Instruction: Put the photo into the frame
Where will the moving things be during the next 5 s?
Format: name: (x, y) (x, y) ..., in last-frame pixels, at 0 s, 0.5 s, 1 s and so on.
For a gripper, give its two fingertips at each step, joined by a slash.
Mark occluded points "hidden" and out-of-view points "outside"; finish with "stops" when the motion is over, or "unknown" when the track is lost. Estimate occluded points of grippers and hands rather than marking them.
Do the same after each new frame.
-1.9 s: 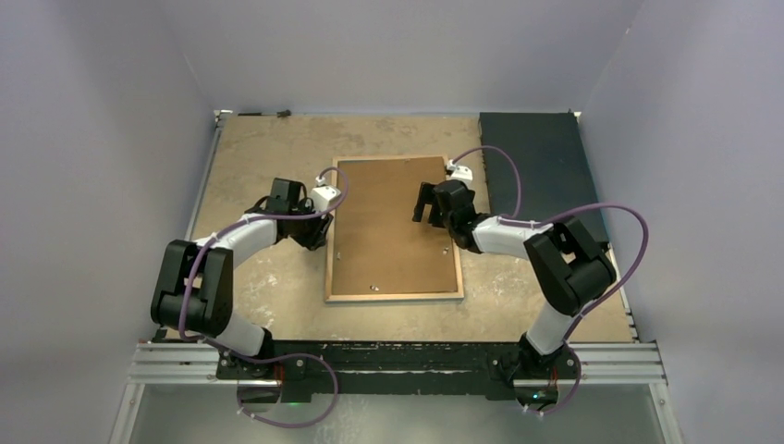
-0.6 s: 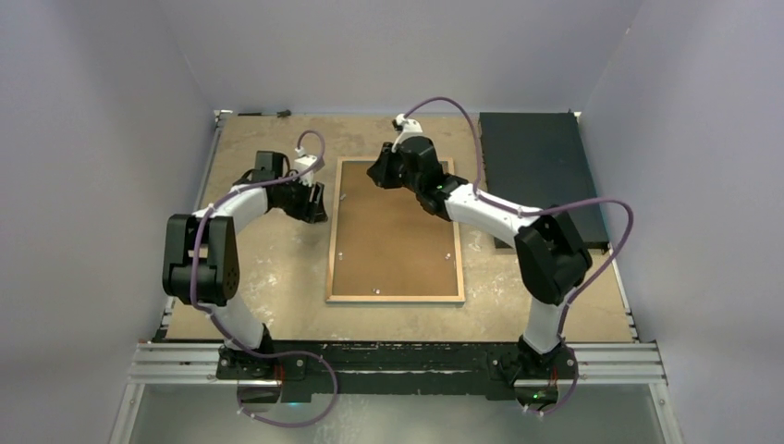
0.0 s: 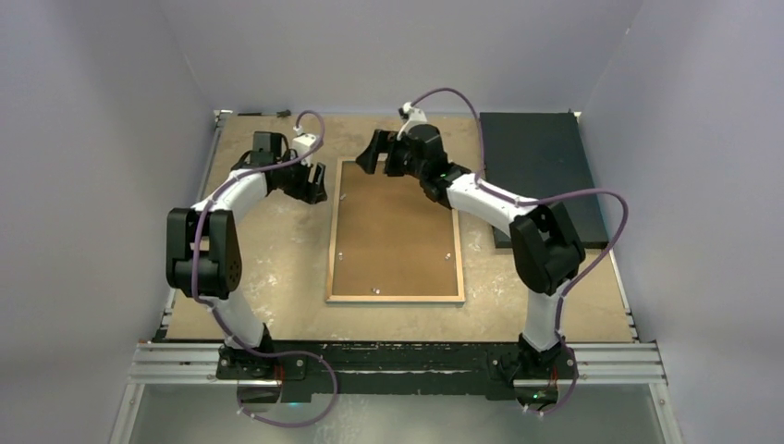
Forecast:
robot's left gripper: (309, 189)/(326, 197) (327, 212)/(332, 213) (330, 215)/(332, 216) (331, 216)/(332, 216) (331, 216)/(332, 216) (331, 216)/(332, 216) (332, 216)/(332, 216) (331, 216)/(332, 216) (332, 216)/(332, 217) (326, 219)/(326, 219) (317, 224)/(324, 226)
robot's right gripper: (358, 159)/(385, 159) (355, 190)/(363, 192) (342, 194)/(353, 196) (339, 195)/(348, 197) (336, 200)/(344, 203) (336, 198)/(343, 201) (335, 197)/(341, 200) (335, 196)/(341, 200) (334, 195)/(340, 199) (336, 199)/(345, 205) (349, 226)/(360, 227)

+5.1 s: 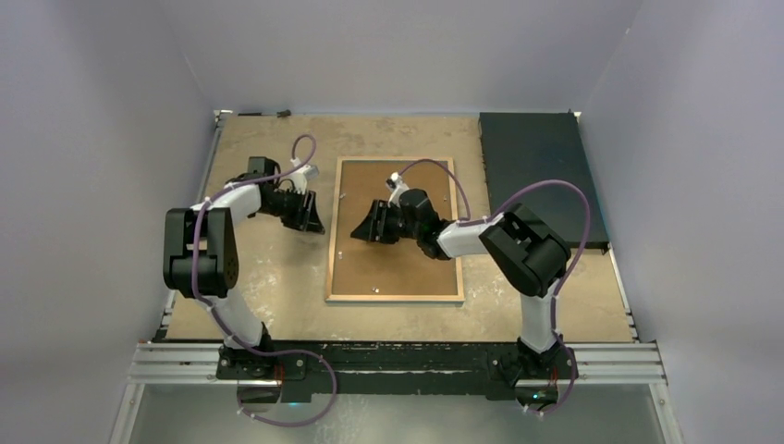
robot's left gripper: (317, 228)/(324, 230) (326, 238)/(330, 239) (327, 238)/(330, 239) (328, 237)/(331, 238) (329, 237)/(332, 238) (327, 237)/(331, 238) (319, 232)/(327, 236) (327, 247)/(333, 250) (329, 248)/(333, 250) (322, 222)/(329, 225) (262, 200)/(273, 202)
robot's right gripper: (351, 234)/(363, 235) (343, 254)/(354, 252) (334, 257)/(344, 254) (331, 257)/(340, 255) (329, 256)/(339, 254) (327, 255)/(340, 252) (366, 228)/(384, 223) (376, 278)/(391, 270) (366, 289)/(377, 281) (370, 279)/(381, 268) (334, 306)/(342, 290)

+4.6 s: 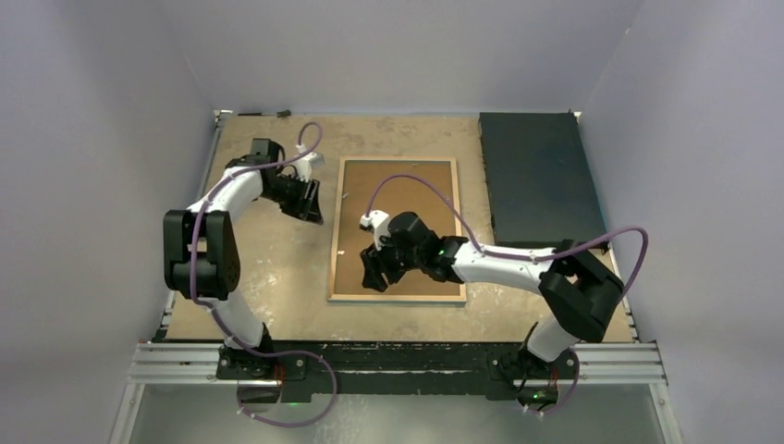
wooden picture frame: (397, 228) (395, 229) (393, 229) (391, 229) (368, 226) stops
robot's left gripper: (313, 217)/(322, 221) (261, 202)/(272, 203) (260, 203)/(271, 204) (257, 202)/(268, 203) (242, 209)/(254, 210) (252, 264)/(262, 268) (258, 260)/(270, 266) (263, 242)/(275, 246) (264, 218)/(277, 221) (275, 220)/(286, 224) (278, 244)/(287, 248)
robot's right gripper: (363, 284)/(375, 271) (338, 306)/(345, 291) (347, 297)/(349, 291) (330, 291)/(332, 287) (276, 259)/(292, 248) (387, 133)/(418, 133) (401, 156)/(429, 157) (420, 181)/(447, 187) (413, 227)/(443, 234) (400, 202)/(432, 209) (341, 221)/(371, 222)

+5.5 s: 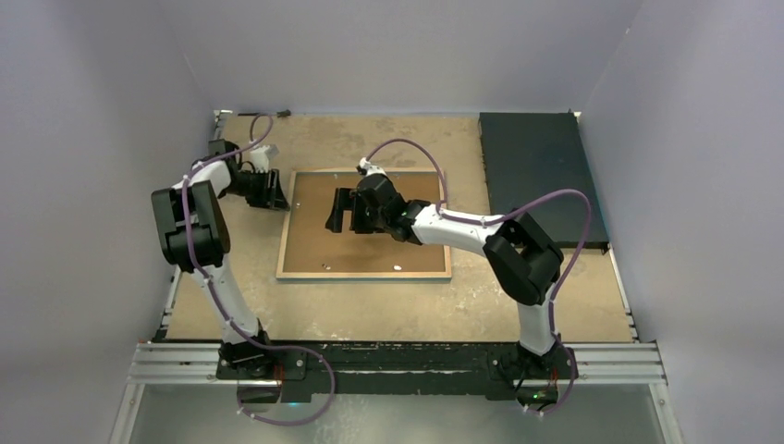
wooden picture frame: (365, 223) (370, 229) (374, 234) stops
robot's left gripper: (280, 206)/(289, 207) (288, 209)/(290, 209) (295, 233)/(297, 234) stops
robot's right gripper: (329, 224)/(358, 224) (327, 231)/(355, 232) (310, 229)/(336, 232) (293, 223)/(317, 226) (287, 224)/(311, 228) (285, 223)/(307, 230) (288, 225)/(306, 230) (293, 223)/(308, 219) (298, 233)/(310, 222) (297, 237)/(307, 227) (295, 240)/(304, 231)

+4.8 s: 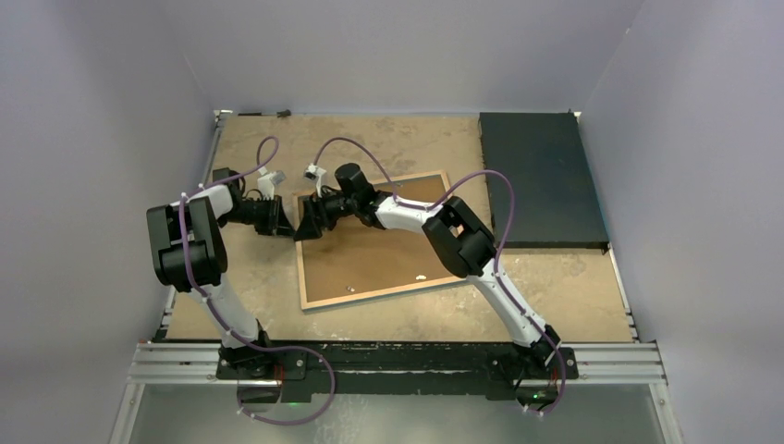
robot's left gripper: (295, 235)/(296, 235) (295, 235)/(296, 235) (295, 235)/(296, 235) (295, 236)/(296, 236) (295, 239)/(296, 239) (294, 239)/(295, 238) (297, 219)/(298, 219) (286, 225)/(296, 227) (292, 245)/(296, 245) stops
robot's right gripper: (294, 240)/(304, 230) (296, 241)/(304, 232) (297, 242)/(303, 233) (299, 243)/(303, 234) (299, 246)/(302, 237) (296, 250)/(303, 236) (335, 268)/(348, 254) (337, 274)/(349, 262) (331, 273)/(342, 261) (330, 281)/(338, 269) (328, 285)/(333, 273)

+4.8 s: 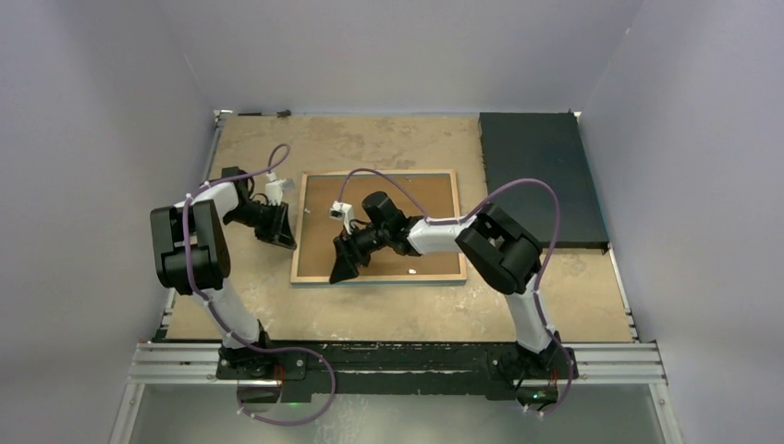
wooden picture frame: (380, 226) (381, 222) (381, 221) (381, 221) (383, 224) (372, 222) (364, 218) (365, 218) (366, 222) (368, 242) (369, 256)
robot's left gripper: (293, 245)/(296, 245) (296, 239)/(298, 239) (275, 219)/(286, 225) (280, 269)/(289, 280) (276, 255)/(289, 265) (280, 210)/(293, 215) (292, 211)/(300, 216) (286, 195)/(300, 198) (306, 200)/(310, 200) (309, 221)/(314, 222) (303, 230)/(310, 230)
robot's right gripper: (330, 282)/(336, 270) (326, 287)/(330, 274) (351, 155)/(373, 146) (398, 149)/(422, 149) (403, 166)/(427, 168) (408, 212)/(434, 215) (414, 235)/(442, 241) (406, 221)/(434, 224) (406, 221)/(433, 223) (384, 209)/(410, 209) (333, 208)/(353, 205)

